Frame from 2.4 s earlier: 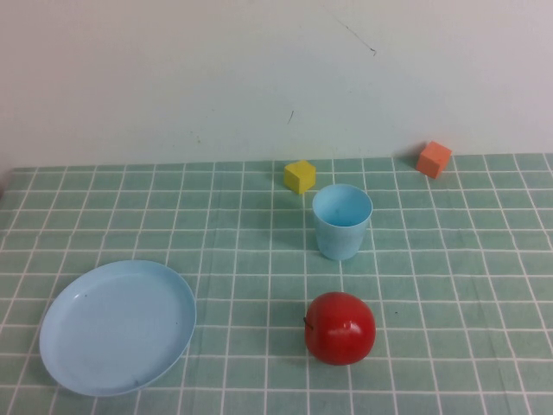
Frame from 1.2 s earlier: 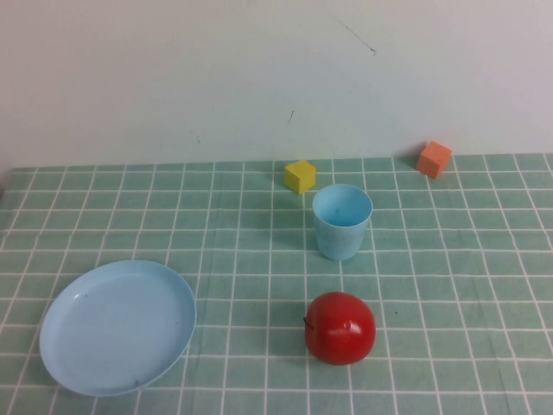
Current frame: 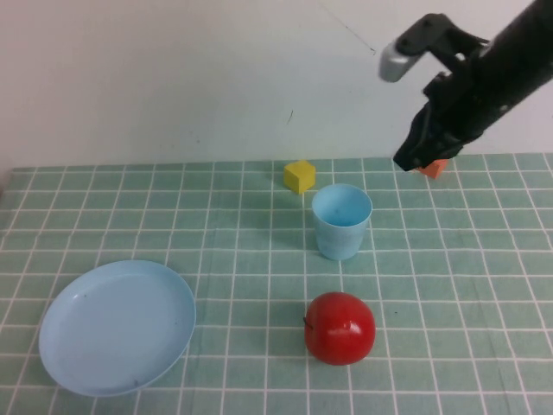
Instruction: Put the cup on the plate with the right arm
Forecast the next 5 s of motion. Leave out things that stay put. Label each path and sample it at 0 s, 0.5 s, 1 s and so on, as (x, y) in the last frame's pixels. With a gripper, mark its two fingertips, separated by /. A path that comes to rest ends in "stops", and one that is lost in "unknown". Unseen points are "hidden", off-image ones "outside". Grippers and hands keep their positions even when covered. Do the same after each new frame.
light blue cup: (342, 221) (342, 221) (342, 221) (348, 221) (298, 237) (211, 264) (124, 291) (128, 304) (109, 304) stops
robot's right gripper: (403, 161)/(403, 161) (383, 174)/(396, 159) (370, 180)/(391, 160) (350, 210)/(370, 195) (336, 185)/(338, 183) (181, 234)/(182, 232) (129, 268)/(130, 266) (137, 286)/(139, 282) (125, 279)/(134, 265) (100, 214)/(107, 201) (91, 67)/(91, 67)

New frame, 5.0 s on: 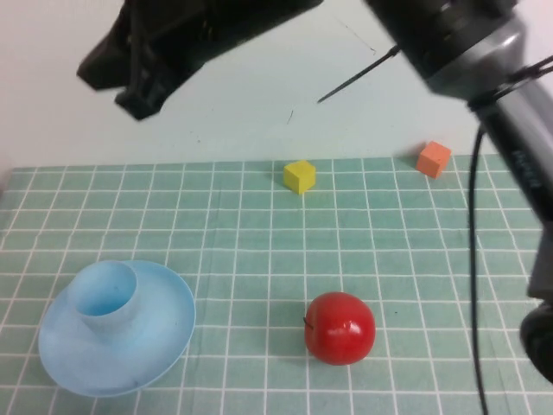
robot's right gripper: (91, 67)/(91, 67) outside outside outside outside outside outside outside outside outside outside

